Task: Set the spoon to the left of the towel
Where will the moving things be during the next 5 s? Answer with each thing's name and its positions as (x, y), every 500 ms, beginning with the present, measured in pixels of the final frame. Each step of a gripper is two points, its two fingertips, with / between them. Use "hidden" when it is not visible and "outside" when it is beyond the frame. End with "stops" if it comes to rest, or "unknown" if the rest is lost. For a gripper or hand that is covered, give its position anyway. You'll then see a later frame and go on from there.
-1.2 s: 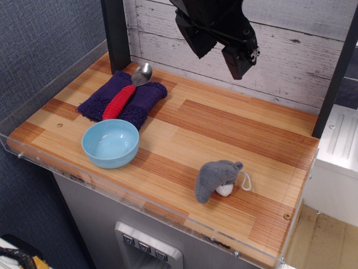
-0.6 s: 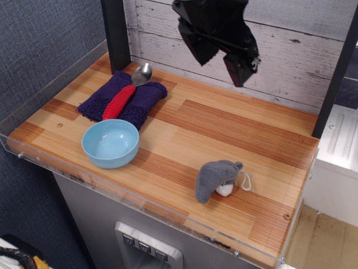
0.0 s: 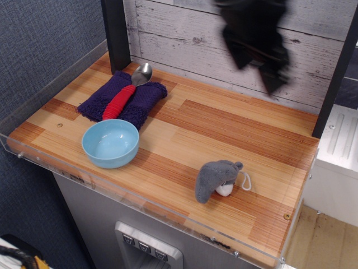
red-handled spoon: (128, 92) (128, 92) (128, 92) (128, 92) (128, 92) (128, 92) (128, 92) (130, 92) (131, 92) (142, 73) (163, 52)
black robot gripper: (240, 69)/(271, 94) (156, 76)/(195, 87) (135, 76)/(175, 83) (114, 63)/(153, 70) (100, 67)/(135, 74) (97, 84)/(130, 90) (100, 94)/(130, 100) (106, 102)/(129, 108) (110, 107)/(129, 112) (121, 88)/(140, 93) (141, 69)/(158, 74)

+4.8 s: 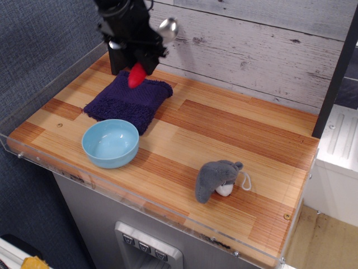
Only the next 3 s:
red-handled spoon: (153, 53) (177, 57) (200, 84) (224, 112) (221, 130) (217, 134) (217, 134)
black robot gripper: (132, 69)/(149, 75) (155, 73)/(171, 79) (176, 99)/(191, 107) (197, 125)/(211, 134) (194, 140)/(209, 150) (190, 140)/(208, 154) (186, 136)/(210, 154)

